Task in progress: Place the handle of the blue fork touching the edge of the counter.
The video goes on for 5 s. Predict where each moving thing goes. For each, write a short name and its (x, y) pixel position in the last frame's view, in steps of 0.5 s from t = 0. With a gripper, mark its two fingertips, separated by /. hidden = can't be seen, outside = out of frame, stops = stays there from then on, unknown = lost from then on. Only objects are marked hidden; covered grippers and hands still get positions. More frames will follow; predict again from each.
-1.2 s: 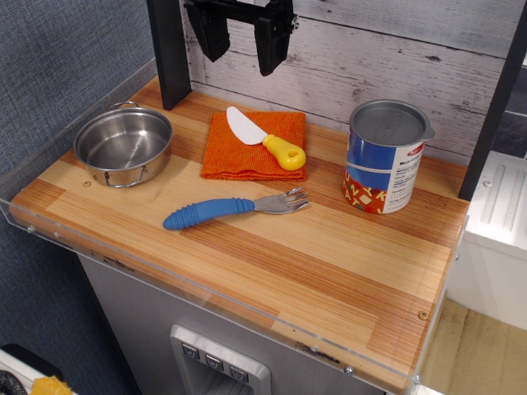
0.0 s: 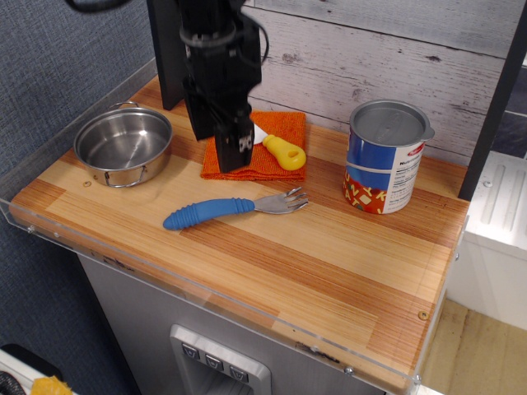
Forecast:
blue-handled fork: (234, 208) (234, 208) (234, 208) (234, 208) (233, 204) (247, 220) (263, 234) (277, 245) (286, 252) stops
black robot gripper: (203, 140)/(229, 171) (204, 166)/(225, 198) (205, 193)/(221, 225) (209, 210)/(219, 231) (209, 211)/(221, 229) (222, 231)/(244, 247) (239, 248)/(266, 261) (254, 259)/(285, 271) (263, 267)/(296, 278) (253, 265)/(305, 280) (250, 248)/(309, 267)

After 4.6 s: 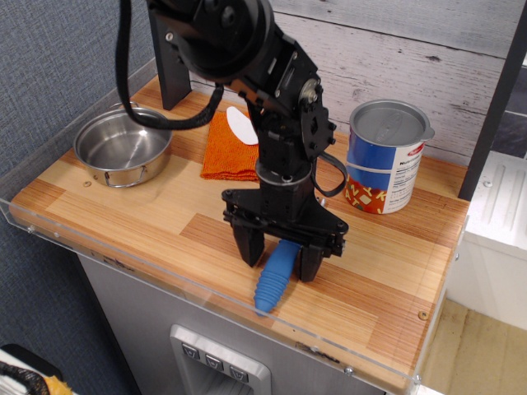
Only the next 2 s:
black robot gripper: (251, 265)/(306, 281) (250, 244)/(309, 263) (233, 184)/(294, 207) (185, 141)/(246, 162) (138, 98)/(198, 118)

